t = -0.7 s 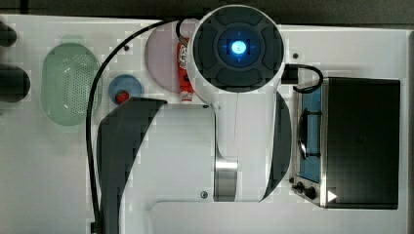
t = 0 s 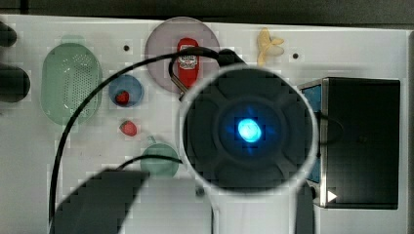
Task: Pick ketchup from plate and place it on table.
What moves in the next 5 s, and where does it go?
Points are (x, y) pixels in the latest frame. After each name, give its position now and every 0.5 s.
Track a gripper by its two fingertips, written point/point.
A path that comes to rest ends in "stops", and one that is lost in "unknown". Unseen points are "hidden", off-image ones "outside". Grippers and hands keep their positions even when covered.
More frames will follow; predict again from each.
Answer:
red ketchup bottle: (188, 67) hidden hidden hidden hidden hidden (181, 58) (182, 54) hidden hidden hidden
gripper: (237, 144)/(201, 109) (220, 114)/(190, 90) (209, 103)/(179, 93) (207, 80)/(180, 77) (204, 74)/(177, 73) (199, 72)/(177, 71) (197, 68)/(178, 67) (203, 63)/(184, 61) (218, 57)/(193, 50) (243, 87)/(217, 77) (252, 128)/(230, 117)

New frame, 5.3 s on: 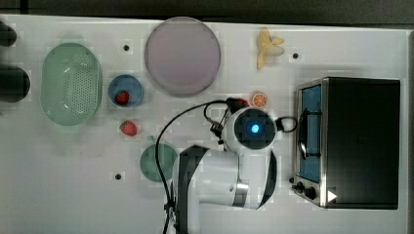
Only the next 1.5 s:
red ketchup bottle: (233, 128) (218, 130) (215, 132) (215, 132)
gripper: (244, 145)/(225, 134) (226, 144)/(208, 133) (229, 146)/(206, 131) (234, 137)/(208, 119)

